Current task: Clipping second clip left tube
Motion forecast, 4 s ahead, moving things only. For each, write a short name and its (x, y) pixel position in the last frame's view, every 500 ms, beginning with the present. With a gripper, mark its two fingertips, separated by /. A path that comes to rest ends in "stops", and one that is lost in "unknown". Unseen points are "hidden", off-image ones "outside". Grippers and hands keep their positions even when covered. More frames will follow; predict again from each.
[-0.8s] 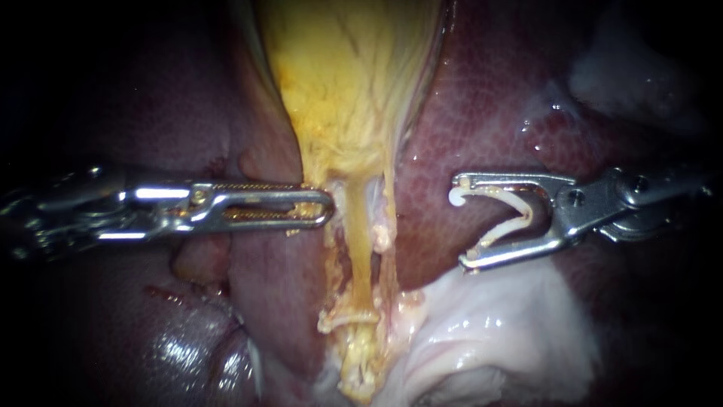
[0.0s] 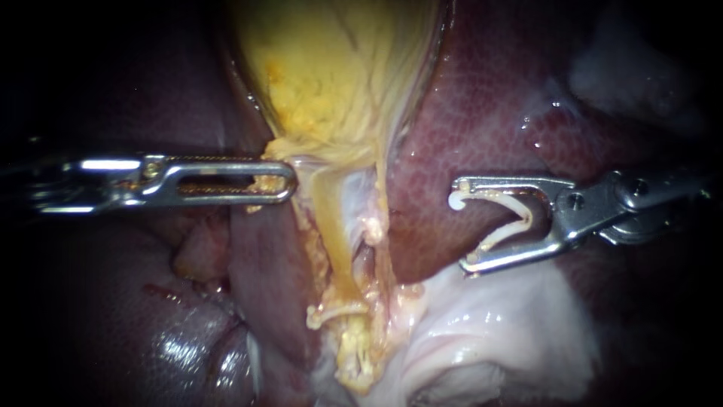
white surgical clip: (495, 222) (494, 224) (437, 285) (404, 289) (381, 299) (357, 308) (337, 313) (320, 315) (316, 314)
left gripper: (296, 182)/(288, 171) (271, 177)/(263, 166) (267, 179)/(259, 167) (268, 184)/(260, 173) (268, 186)/(260, 175) (269, 188)/(261, 177) (274, 188)/(266, 177) stops
right gripper: (455, 184)/(463, 268) (453, 187)/(462, 270) (400, 251)/(409, 329) (367, 261)/(374, 330) (348, 270)/(354, 337) (329, 279)/(334, 343) (306, 286)/(315, 350) (286, 292)/(300, 355) (282, 294)/(297, 353)

